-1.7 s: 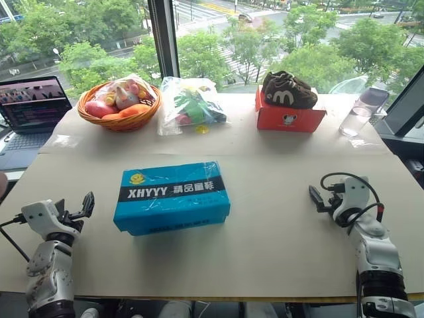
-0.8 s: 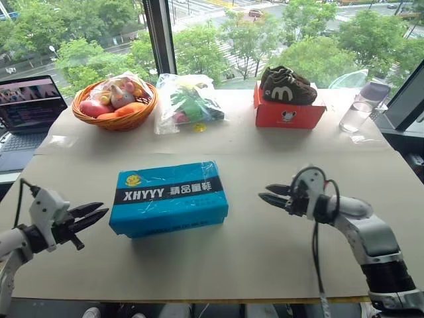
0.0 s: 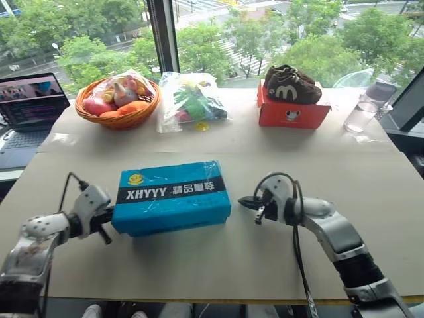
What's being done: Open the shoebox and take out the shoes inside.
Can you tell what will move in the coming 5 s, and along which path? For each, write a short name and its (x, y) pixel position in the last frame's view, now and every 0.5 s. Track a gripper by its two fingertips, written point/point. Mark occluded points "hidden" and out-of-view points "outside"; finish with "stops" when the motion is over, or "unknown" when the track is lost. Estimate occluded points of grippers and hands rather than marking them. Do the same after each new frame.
blue shoebox: (171, 198) (190, 197) (208, 196) (225, 195) (229, 195) (229, 195) (229, 193) (226, 186) (219, 181) (216, 185) (220, 184)
left gripper: (122, 207)/(123, 210) (133, 210)/(134, 212) (143, 212)/(145, 215) (153, 221)/(155, 223) (161, 244)/(162, 246) (165, 249)/(167, 251) (165, 253)/(166, 255) (172, 251)/(174, 253) (183, 246)/(185, 248) (187, 245)/(189, 247) (187, 247)/(188, 249)
right gripper: (238, 201)/(240, 199) (255, 200)/(257, 198) (272, 200)/(275, 198) (292, 208)/(294, 206) (287, 234)/(289, 232) (250, 231)/(252, 229) (246, 210)/(249, 208) (244, 142)/(247, 140) (263, 84)/(266, 81) (270, 161)/(273, 153) (245, 215)/(242, 186)

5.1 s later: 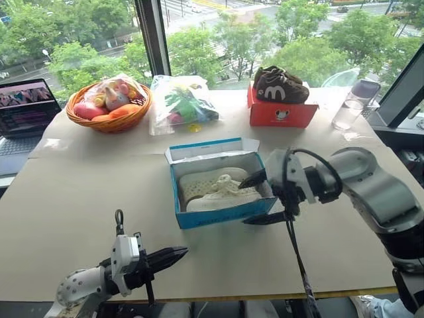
blue shoebox: (221, 184) (218, 183) (216, 182) (214, 180) (213, 180) (215, 177) (221, 178) (229, 184) (230, 184) stops
white shoe: (225, 197) (221, 196) (218, 194) (215, 192) (213, 190) (214, 175) (217, 176) (231, 186) (272, 171) (313, 155) (350, 165)
white shoe: (213, 184) (211, 183) (209, 182) (208, 181) (207, 181) (211, 175) (215, 176) (222, 182) (223, 183) stops
right gripper: (242, 221)/(238, 187) (225, 212)/(229, 185) (215, 202)/(225, 181) (212, 194)/(224, 179) (213, 187)/(217, 182) (216, 170)/(220, 167) (220, 171)/(224, 168) (232, 180)/(236, 177) (275, 167)/(279, 162) (319, 154)/(323, 148) (346, 163)/(355, 153)

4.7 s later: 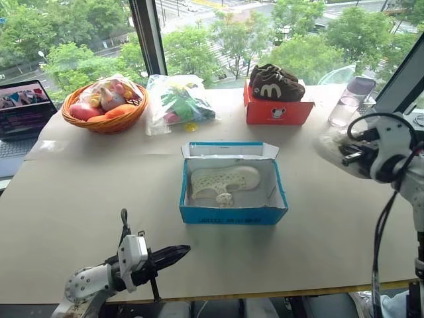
blue shoebox: (233, 184) (233, 184) (233, 184) (233, 184) (233, 184) (233, 184) (229, 184) (229, 180) (229, 181) (222, 181) (220, 183)
white shoe: (346, 156) (353, 171) (360, 187) (361, 193) (366, 194) (363, 192) stops
white shoe: (225, 184) (225, 184) (225, 184) (225, 184) (225, 184) (225, 184) (220, 184) (219, 180) (219, 181) (212, 176) (214, 160)
left gripper: (189, 246)/(191, 248) (189, 245)/(191, 247) (189, 244)/(190, 246) (189, 242)/(189, 245) (190, 240)/(191, 243) (193, 238)/(194, 241) (195, 238)/(195, 240) (197, 233)/(199, 236) (198, 227)/(199, 230) (186, 216)/(187, 218) (182, 214)/(184, 217)
right gripper: (342, 152)/(347, 144) (349, 171)/(361, 159) (357, 191)/(375, 174) (326, 170)/(350, 150) (244, 180)/(262, 172) (213, 191)/(220, 185) (205, 197)/(210, 191) (210, 184)/(215, 180) (212, 180)/(217, 176) (209, 170)/(213, 167) (215, 150)/(219, 147)

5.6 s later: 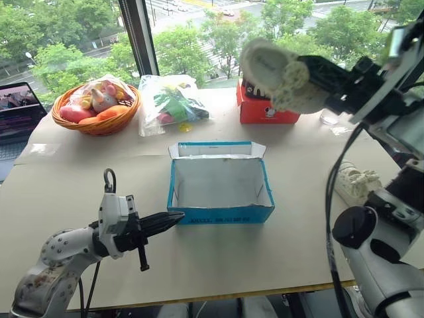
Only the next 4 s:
white shoe: (361, 191) (361, 191) (361, 191) (361, 191) (361, 191) (364, 193) (364, 194) (364, 195) (366, 197)
white shoe: (285, 77) (337, 107) (339, 158) (335, 191) (340, 202) (346, 207) (347, 209) stops
left gripper: (184, 212)/(185, 215) (189, 211)/(191, 214) (195, 213)/(196, 216) (198, 214)/(199, 217) (200, 215)/(201, 218) (200, 217)/(201, 220) (195, 216)/(197, 218) (161, 205)/(163, 207) (109, 190)/(112, 191)
right gripper: (295, 62)/(298, 57) (344, 96)/(349, 89) (342, 149)/(346, 142) (337, 185)/(342, 178) (346, 195)/(352, 187) (356, 197)/(362, 188) (341, 193)/(353, 187) (316, 192)/(337, 189) (293, 197)/(325, 193)

